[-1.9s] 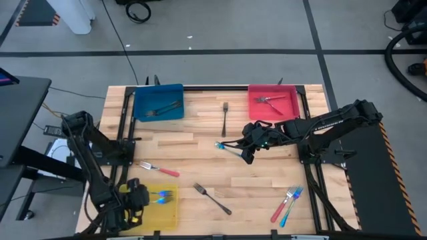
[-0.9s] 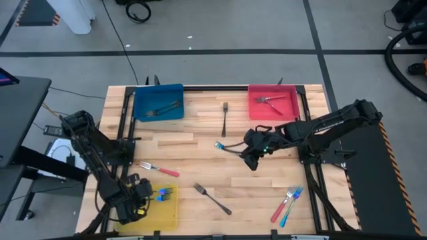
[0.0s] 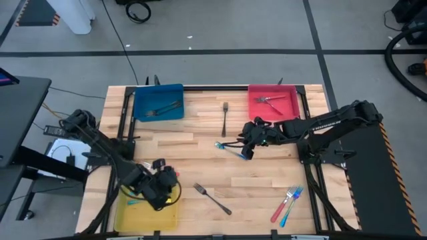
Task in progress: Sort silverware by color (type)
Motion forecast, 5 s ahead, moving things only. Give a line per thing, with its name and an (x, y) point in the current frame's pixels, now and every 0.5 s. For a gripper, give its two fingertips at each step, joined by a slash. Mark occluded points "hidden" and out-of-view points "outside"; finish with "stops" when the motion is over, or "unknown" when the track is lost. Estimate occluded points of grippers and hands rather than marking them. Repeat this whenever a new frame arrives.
iridescent blue fork: (231, 151) (231, 151) (231, 151) (231, 151) (231, 151) (230, 151) (230, 143) (230, 137) (231, 134) (230, 135) (221, 140)
robot's left gripper: (175, 180)/(176, 186) (190, 169)/(191, 175) (192, 165)/(193, 170) (193, 165)/(194, 171) (194, 165)/(195, 170) (194, 165)/(195, 170) (202, 154)/(204, 159) (215, 134)/(218, 138) (216, 124)/(219, 128) (218, 126)/(218, 126) (217, 132)/(217, 132)
robot's right gripper: (237, 139)/(239, 136) (234, 144)/(236, 141) (228, 152)/(229, 148) (228, 152)/(229, 149) (228, 151)/(228, 151) (226, 151)/(226, 151) (225, 140)/(225, 140) (226, 131)/(226, 131) (224, 133)/(224, 132) (224, 133)/(224, 132) (222, 136)/(223, 132)

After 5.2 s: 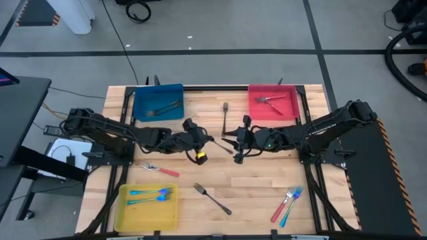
iridescent blue fork: (216, 143) (186, 167) (157, 191) (146, 201) (148, 205) stops
robot's left gripper: (213, 138)/(213, 138) (189, 158)/(189, 158) (159, 183)/(159, 183) (145, 186)/(145, 186) (141, 191)/(141, 191) (148, 196)/(149, 198) (152, 190)/(153, 195) (160, 177)/(160, 182) (170, 157)/(170, 162) (176, 144)/(176, 149) (186, 119)/(188, 124)
robot's right gripper: (222, 139)/(223, 134) (223, 141)/(224, 136) (223, 141)/(224, 136) (224, 137)/(225, 132) (224, 132)/(226, 127) (225, 131)/(226, 127) (224, 131)/(226, 126) (232, 130)/(234, 126) (256, 144)/(257, 140) (260, 144)/(262, 140) (250, 131)/(253, 128)

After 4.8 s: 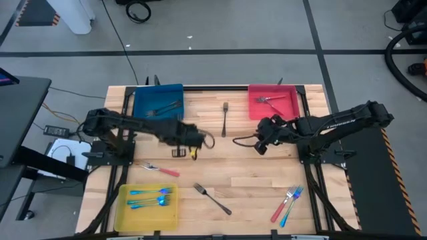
robot's left gripper: (181, 130)/(181, 135) (195, 105)/(197, 109) (194, 100)/(196, 104) (184, 108)/(185, 112) (174, 119)/(176, 122) (190, 119)/(192, 123) (211, 115)/(213, 119) (225, 109)/(227, 111) (223, 110)/(226, 112) (221, 110)/(224, 112) (227, 115)/(230, 117)
robot's right gripper: (254, 135)/(256, 131) (252, 120)/(255, 117) (250, 111)/(253, 108) (244, 120)/(246, 117) (237, 117)/(239, 114) (233, 110)/(235, 108) (233, 113)/(235, 110) (241, 117)/(243, 114) (243, 119)/(245, 116) (241, 118)/(243, 115) (239, 117)/(241, 114)

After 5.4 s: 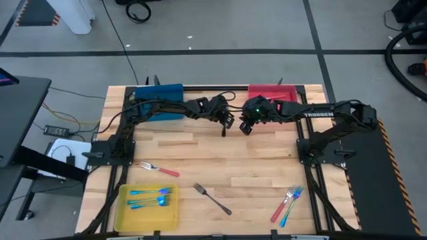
robot's left gripper: (225, 117)/(228, 119) (224, 117)/(227, 119) (224, 117)/(227, 119) (221, 111)/(223, 113) (202, 92)/(205, 95) (184, 91)/(186, 94) (181, 95)/(183, 98) stops
robot's right gripper: (240, 118)/(242, 115) (240, 119)/(242, 116) (240, 119)/(242, 116) (239, 120)/(241, 117) (228, 116)/(230, 113) (217, 110)/(219, 107) (221, 115)/(224, 113) (223, 116)/(226, 115) (224, 117)/(227, 115) (222, 119)/(225, 117) (227, 120)/(227, 119)

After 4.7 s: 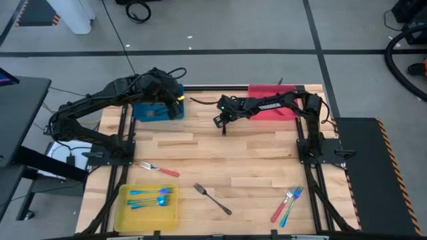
black fork: (225, 119) (229, 118) (233, 112) (238, 106) (243, 100) (256, 100) (259, 105) (250, 111) (240, 115) stops
robot's left gripper: (181, 95)/(183, 98) (182, 98)/(184, 102) (187, 100)/(189, 104) (205, 100)/(207, 103) (232, 99)/(234, 102) (244, 116)/(244, 120) (234, 120)/(235, 123) (232, 117)/(233, 121) (236, 118)/(236, 122) (235, 115)/(236, 118) (235, 114)/(235, 117)
robot's right gripper: (224, 119)/(226, 117) (226, 119)/(227, 119) (228, 112)/(228, 112) (240, 92)/(241, 92) (252, 86)/(252, 86) (257, 102)/(257, 101) (262, 104)/(262, 104) (248, 112)/(249, 112) (239, 116)/(239, 115) stops

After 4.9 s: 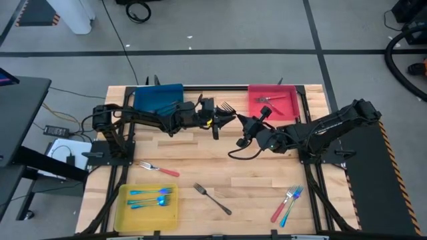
black fork: (238, 116) (236, 115) (234, 115) (234, 114) (222, 105) (190, 95) (168, 95) (161, 101) (161, 103) (162, 105) (162, 107)
robot's left gripper: (235, 114)/(236, 118) (234, 111)/(235, 115) (233, 110)/(234, 111) (234, 111)/(234, 111) (226, 103)/(226, 103) (197, 95)/(197, 95) (166, 95)/(167, 95) (162, 96)/(162, 97) (162, 103)/(162, 103) (164, 102)/(165, 106) (168, 106)/(170, 110)
robot's right gripper: (238, 116)/(239, 115) (235, 118)/(235, 118) (233, 118)/(233, 117) (232, 120)/(233, 118) (236, 119)/(238, 115) (238, 122)/(240, 118) (236, 124)/(239, 120) (236, 125)/(239, 121) (236, 125)/(239, 121) (236, 125)/(239, 121) (240, 126)/(242, 122)

